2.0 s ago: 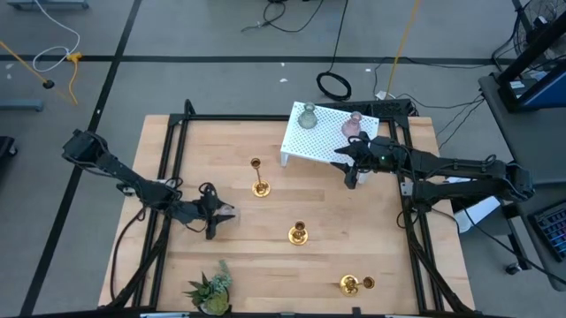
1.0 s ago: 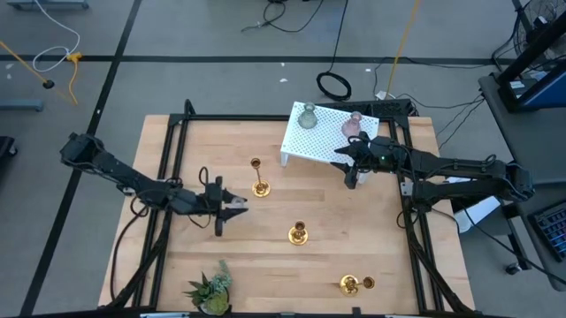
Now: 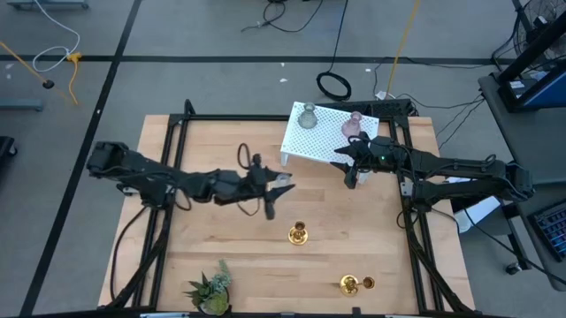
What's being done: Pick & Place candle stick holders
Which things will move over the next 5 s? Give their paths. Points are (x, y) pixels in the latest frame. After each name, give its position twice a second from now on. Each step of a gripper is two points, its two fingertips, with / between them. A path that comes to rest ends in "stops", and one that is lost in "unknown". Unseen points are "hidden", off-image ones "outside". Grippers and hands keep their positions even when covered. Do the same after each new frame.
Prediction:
clear glass vase: (280, 182) (306, 156) (319, 145) (318, 138) (317, 135) (318, 135) (322, 137) (324, 135) (325, 132) (326, 130) (329, 128)
robot's left gripper: (293, 176)/(295, 184) (315, 144)/(319, 150) (326, 135)/(330, 140) (324, 129)/(329, 133) (320, 128)/(325, 133) (321, 129)/(326, 134) (329, 130)/(333, 136) (328, 125)/(333, 130) (330, 124)/(335, 131) (330, 123)/(335, 130) (335, 121)/(339, 128)
robot's right gripper: (331, 159)/(335, 149) (331, 159)/(335, 149) (334, 152)/(339, 143) stops

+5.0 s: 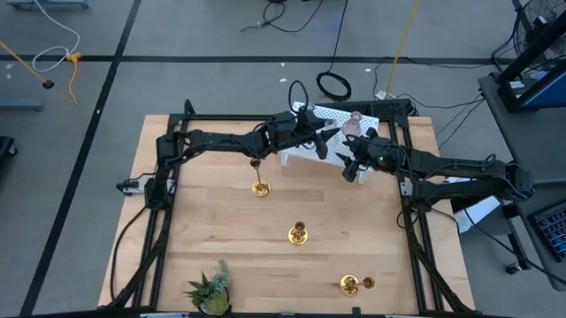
robot's left gripper: (335, 121)/(339, 128) (332, 123)/(336, 129) (328, 128)/(331, 134) (325, 125)/(330, 134) (322, 120)/(327, 129) (300, 112)/(305, 123) (268, 103)/(272, 116) stops
robot's right gripper: (337, 151)/(343, 141) (338, 152)/(344, 142) (338, 152)/(344, 142) (335, 157)/(340, 148) (329, 154)/(333, 143) (321, 144)/(329, 131) (323, 127)/(334, 114) (320, 121)/(331, 109) (324, 117)/(335, 106) (328, 114)/(340, 103) (335, 113)/(347, 102)

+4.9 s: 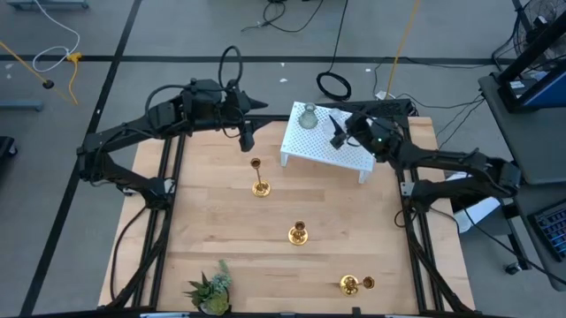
robot's left gripper: (268, 105)/(272, 119) (267, 107)/(271, 121) (267, 107)/(271, 121) (267, 107)/(271, 121) (267, 107)/(271, 121) (267, 107)/(271, 121) (267, 107)/(271, 121) (267, 107)/(271, 121) (267, 107)/(271, 120) (260, 112)/(264, 125) (244, 135)/(246, 148)
robot's right gripper: (331, 113)/(343, 102) (349, 116)/(362, 106) (350, 118)/(363, 108) (356, 120)/(369, 110) (350, 117)/(363, 109) (349, 116)/(359, 109) (358, 119)/(364, 115) (361, 121)/(367, 117) (355, 121)/(362, 116) (358, 118)/(369, 110) (349, 152)/(354, 141)

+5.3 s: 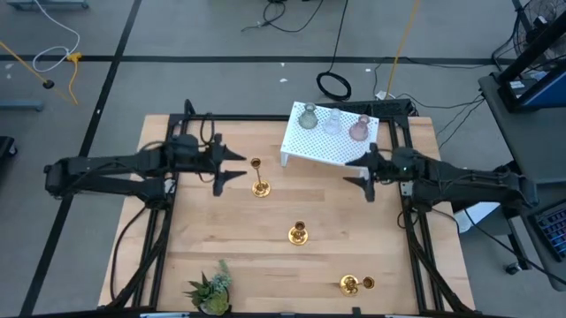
tall gold candlestick holder: (259, 179) (259, 179) (259, 179) (260, 180) (283, 157) (295, 140) (298, 128) (303, 123) stops
robot's left gripper: (246, 159)/(247, 171) (253, 172)/(253, 184) (264, 170)/(266, 181) (268, 176)/(268, 176) (296, 165)/(296, 165) (307, 125)/(307, 125) (306, 118)/(307, 119) (307, 117)/(307, 118) (305, 113)/(308, 120) (297, 128)/(299, 137) (292, 193)/(289, 201)
robot's right gripper: (345, 174)/(347, 162) (341, 186)/(342, 174) (342, 185)/(343, 174) (343, 193)/(343, 182) stops

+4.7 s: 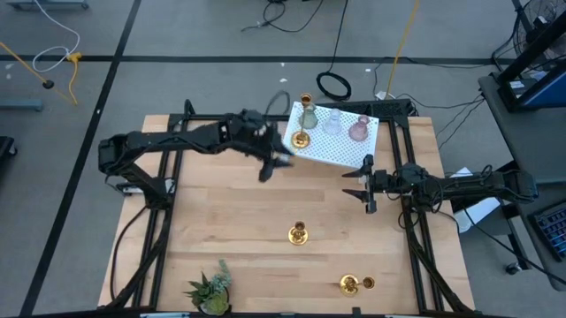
short gold candlestick holder: (298, 233) (303, 229) (308, 225) (313, 217) (319, 191) (325, 166) (329, 148) (325, 148) (326, 143) stops
robot's left gripper: (294, 154)/(293, 163) (292, 212)/(289, 221) (304, 229)/(301, 235) (318, 218)/(317, 219) (337, 166)/(337, 167) (332, 139)/(332, 139) (332, 145)/(332, 145) (330, 145)/(330, 145) (326, 138)/(327, 138) (326, 133)/(326, 133) (328, 133)/(328, 134)

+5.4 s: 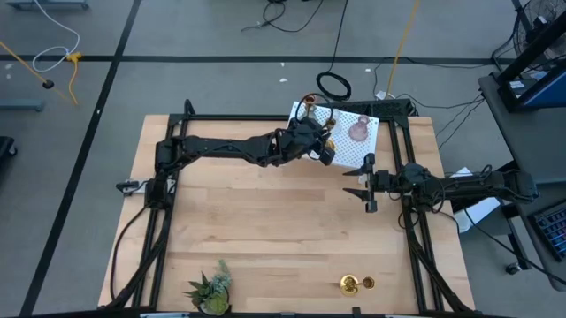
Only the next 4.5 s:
medium gold candlestick holder: (356, 284) (356, 284) (356, 284) (356, 284) (356, 284) (356, 284) (345, 271) (334, 256) (344, 208) (354, 160)
robot's left gripper: (327, 130)/(330, 133) (324, 135)/(327, 138) (309, 150)/(311, 153) (275, 139)/(278, 142) (267, 140)/(270, 144) (268, 140)/(271, 143) (268, 139)/(271, 143) (264, 135)/(267, 139) (252, 127)/(254, 131) (252, 127)/(255, 131)
robot's right gripper: (344, 190)/(344, 177) (344, 194)/(343, 182) (373, 237)/(362, 228) (367, 250)/(356, 240) (378, 274)/(364, 267) (365, 297)/(352, 290) (355, 291)/(351, 289) (330, 262)/(330, 262) (342, 181)/(342, 180) (364, 134)/(365, 133)

